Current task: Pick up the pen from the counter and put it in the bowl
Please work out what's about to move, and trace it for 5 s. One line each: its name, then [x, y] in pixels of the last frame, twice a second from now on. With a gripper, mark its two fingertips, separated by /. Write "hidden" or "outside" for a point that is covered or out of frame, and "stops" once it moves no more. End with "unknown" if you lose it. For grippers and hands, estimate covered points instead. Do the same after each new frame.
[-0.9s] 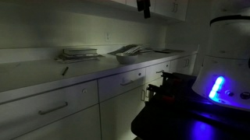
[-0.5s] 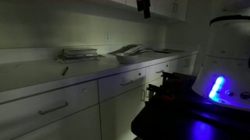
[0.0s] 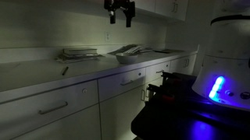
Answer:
dark pen: [65, 71] [65, 71] [65, 71] [65, 71] [65, 71] [70, 64] [75, 58] [83, 52] [104, 49] [124, 45] [132, 46]
gripper: [126, 28]/[112, 24] [104, 43]/[87, 43] [81, 56]/[64, 57] [74, 61]/[57, 62] [71, 67]/[58, 69] [64, 70]/[60, 70] [63, 62]/[61, 62] [88, 52]/[86, 52] [122, 48]/[120, 48] [138, 43]/[136, 43] [135, 44]/[134, 43]

